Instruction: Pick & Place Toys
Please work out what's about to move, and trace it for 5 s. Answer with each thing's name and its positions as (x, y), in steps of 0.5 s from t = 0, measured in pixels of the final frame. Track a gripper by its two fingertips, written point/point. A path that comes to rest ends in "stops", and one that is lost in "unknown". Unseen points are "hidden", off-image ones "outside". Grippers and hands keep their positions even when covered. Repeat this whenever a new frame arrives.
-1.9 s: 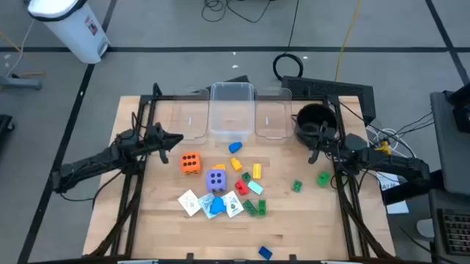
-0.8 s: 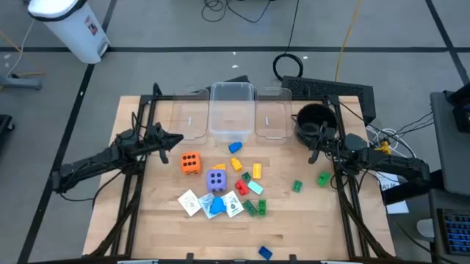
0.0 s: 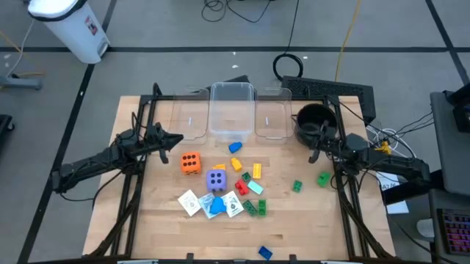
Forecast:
robot's left gripper: (184, 136)/(184, 138) (184, 136)/(184, 138) (184, 136)/(184, 138) (183, 133)/(183, 134) (173, 123)/(173, 124) (157, 113)/(156, 114) (166, 105)/(164, 113) (201, 125)/(196, 134) (224, 138)/(220, 146) (213, 150)/(217, 160) (193, 159)/(201, 168)
robot's right gripper: (295, 136)/(295, 136) (298, 127)/(298, 127) (268, 115)/(268, 115) (258, 115)/(258, 115) (261, 111)/(261, 111) (268, 105)/(268, 105) (256, 112)/(256, 106) (254, 154)/(255, 142) (253, 172)/(252, 163) (270, 182)/(264, 173) (273, 191)/(268, 182)

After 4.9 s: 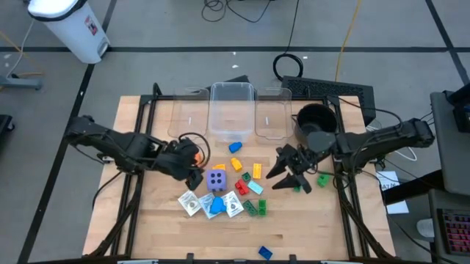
robot's left gripper: (197, 161)/(204, 170) (189, 152)/(198, 159) (181, 148)/(191, 153) (176, 148)/(187, 152) (168, 158)/(180, 161) (171, 160)/(180, 163) (174, 158)/(178, 159) (168, 157)/(185, 159) (173, 157)/(191, 156) (177, 158)/(197, 157) (178, 162)/(197, 160)
robot's right gripper: (272, 188)/(267, 179) (271, 189)/(266, 182) (268, 178)/(263, 172) (267, 174)/(262, 168) (267, 174)/(263, 168) (267, 175)/(263, 168) stops

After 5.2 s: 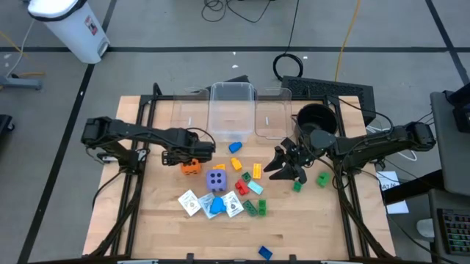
large orange die: (190, 164) (193, 163) (192, 161) (187, 162) (187, 162) (187, 161) (183, 158) (181, 154) stops
robot's left gripper: (175, 163)/(195, 161) (180, 162)/(199, 159) (179, 158)/(198, 157) (175, 157)/(194, 157) (177, 157)/(195, 159) (177, 156)/(196, 159) (171, 151)/(189, 157) (169, 148)/(187, 154) (166, 146)/(185, 151) (163, 145)/(180, 153) (165, 145)/(181, 154)

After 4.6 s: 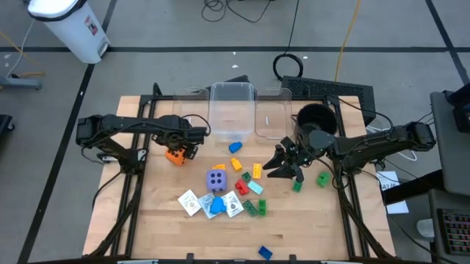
robot's left gripper: (163, 146)/(180, 154) (165, 145)/(182, 154) (168, 149)/(184, 158) (170, 150)/(181, 157) (169, 152)/(181, 158) (167, 151)/(178, 156) (170, 154)/(175, 156) (166, 155)/(169, 156) (163, 155)/(164, 155) (160, 156)/(160, 156) (171, 153)/(171, 153)

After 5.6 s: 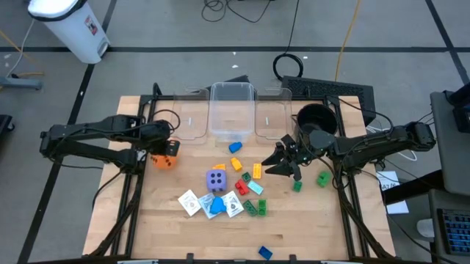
large orange die: (164, 158) (155, 171) (158, 170) stops
robot's left gripper: (171, 152)/(171, 152) (160, 153)/(163, 154) (154, 154)/(164, 163) (148, 152)/(155, 165) (147, 151)/(154, 167) (146, 152)/(154, 168) (146, 151)/(154, 167) (151, 150)/(158, 167) (151, 151)/(158, 168) (152, 151)/(159, 168) (152, 147)/(162, 162)
robot's right gripper: (265, 171)/(261, 165) (265, 171)/(261, 165) (262, 164)/(260, 157) (260, 150)/(260, 144) (260, 144)/(260, 139) stops

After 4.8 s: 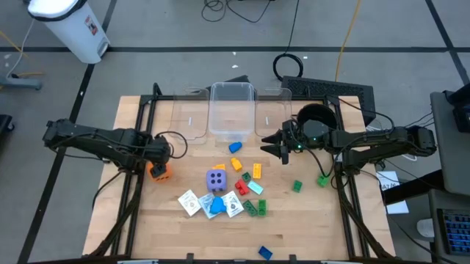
robot's left gripper: (152, 149)/(161, 165) (158, 148)/(169, 162) (181, 158)/(189, 173) (168, 163)/(175, 179) (159, 158)/(168, 174) (162, 160)/(172, 174) (166, 159)/(177, 173) (196, 152)/(202, 165) (164, 152)/(175, 165) (148, 156)/(164, 166) (160, 166)/(176, 175)

